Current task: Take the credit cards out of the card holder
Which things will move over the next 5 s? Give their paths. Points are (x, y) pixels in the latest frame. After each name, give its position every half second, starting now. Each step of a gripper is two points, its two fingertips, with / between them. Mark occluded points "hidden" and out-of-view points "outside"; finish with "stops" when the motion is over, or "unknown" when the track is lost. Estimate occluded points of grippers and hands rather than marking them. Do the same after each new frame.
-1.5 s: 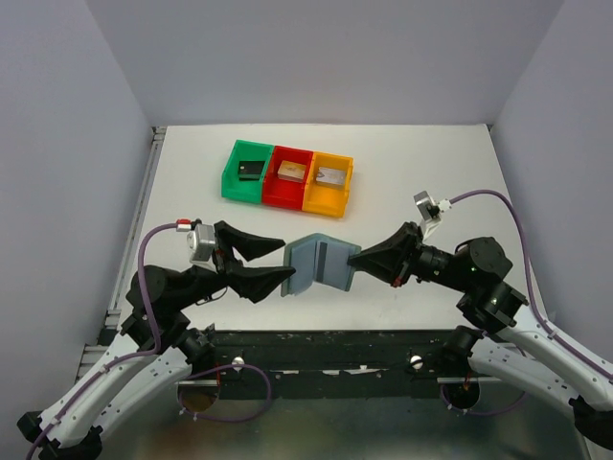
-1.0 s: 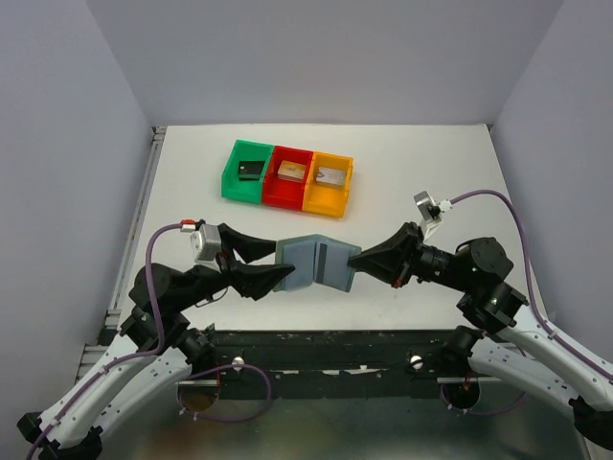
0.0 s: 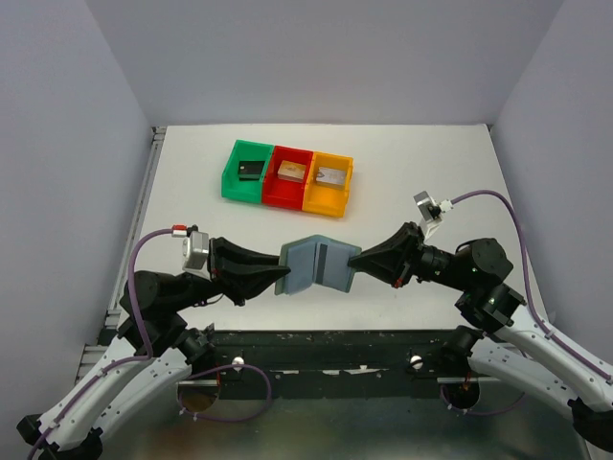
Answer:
green card holder: (317, 264) (317, 264) (317, 265) (317, 266) (314, 267) (312, 267) (314, 272) (318, 275) (326, 280) stops
silver credit card: (333, 265) (320, 266) (307, 267) (303, 268) (299, 270) (298, 269) (302, 273) (308, 275) (315, 279) stops
robot's left gripper: (289, 261)/(290, 266) (293, 267)/(293, 267) (293, 263)/(293, 263) (290, 258)/(292, 263) (294, 254)/(297, 263) (298, 257)/(298, 257) (299, 271)/(299, 271) (310, 264)/(310, 264) (315, 265)/(317, 265) (300, 260)/(307, 260) (271, 256)/(284, 255)
robot's right gripper: (349, 257)/(349, 257) (349, 257)/(349, 257) (345, 259)/(345, 259) (344, 259)/(344, 259) (341, 260)/(341, 260) (343, 261)/(345, 259) (351, 261)/(357, 257) (340, 275)/(346, 271) (340, 276)/(348, 272) (339, 278)/(348, 275) (332, 277)/(341, 273)

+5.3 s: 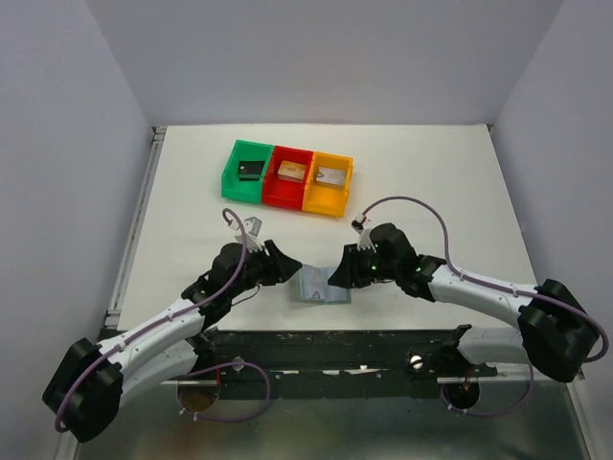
silver credit card: (313, 284) (311, 285) (305, 285) stops
robot's left gripper: (291, 264)/(301, 263) (305, 271)/(313, 271) (290, 284)/(299, 281) (286, 268)/(295, 267) (290, 282)/(290, 282) stops
robot's right gripper: (329, 281)/(335, 279) (330, 290)/(336, 289) (332, 292)/(338, 291) (326, 282)/(333, 281) (307, 285)/(315, 285) (306, 288)/(314, 289) stops

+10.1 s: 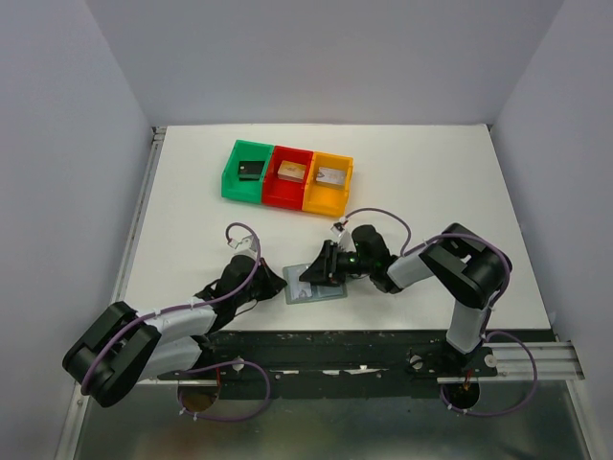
silver credit card: (301, 284) (302, 283) (305, 284) (309, 285) (311, 285) (313, 286) (315, 285) (318, 283) (324, 282) (333, 277) (337, 286)
robot's left gripper: (287, 282)/(287, 282) (288, 281)/(288, 281) (290, 281)/(290, 281) (292, 281)/(292, 281) (292, 280)/(292, 280) (293, 280)/(293, 280) (293, 280)/(293, 280) (292, 281)/(292, 281) (292, 281)/(292, 281) (283, 286)/(290, 284) (289, 258)/(304, 267)
robot's right gripper: (300, 279)/(306, 282) (296, 279)/(301, 283) (299, 280)/(305, 284) (305, 283)/(311, 286) (309, 284)/(315, 286) (314, 283)/(319, 285) (317, 283)/(320, 284) (319, 281)/(321, 281) (326, 282)/(326, 282) (342, 281)/(342, 281) (337, 284)/(337, 284)

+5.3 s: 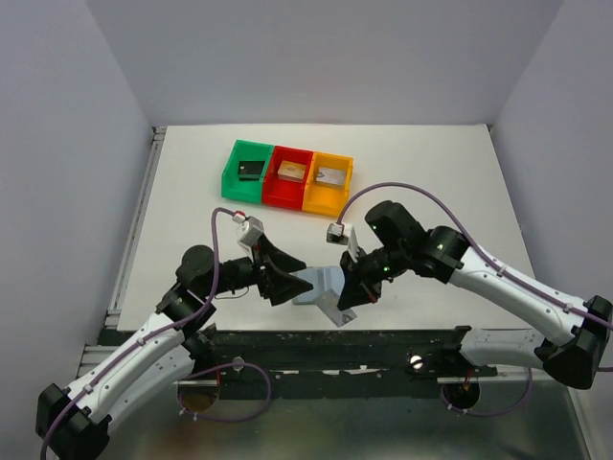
silver credit card: (334, 308) (333, 308) (331, 307) (312, 286) (268, 241) (247, 229) stops
robot's left gripper: (306, 265)/(313, 283) (319, 288)/(319, 301) (321, 299)/(320, 300) (306, 273)/(306, 273) (264, 239)/(264, 239) (236, 223)/(236, 223) (237, 222)/(237, 221) (222, 221)/(229, 215) (198, 232)/(219, 214) (252, 253)/(272, 242) (276, 277)/(299, 272)
robot's right gripper: (339, 306)/(339, 306) (335, 307)/(335, 307) (333, 305)/(333, 305) (340, 289)/(349, 274) (354, 272)/(367, 262) (343, 279)/(356, 270) (342, 278)/(354, 269) (343, 277)/(356, 268) (351, 267)/(372, 260) (357, 283)/(375, 279) (358, 283)/(371, 281)

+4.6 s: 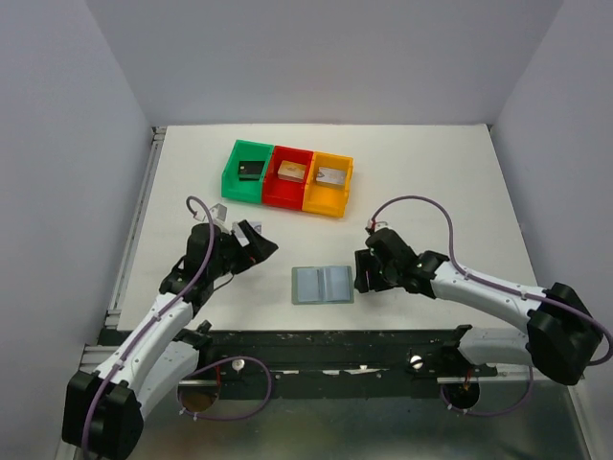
robot's left gripper: (255, 255)/(275, 245) (278, 277)/(300, 272) (286, 277)/(307, 274) (313, 274)/(331, 275) (317, 276)/(337, 278) (319, 277)/(339, 280) (316, 275)/(334, 277) (304, 275)/(323, 276) (304, 277)/(325, 278) (316, 275)/(338, 280) (287, 267)/(312, 269)
robot's right gripper: (356, 284)/(375, 281) (358, 282)/(370, 281) (360, 279)/(360, 279) (350, 275)/(350, 275) stops

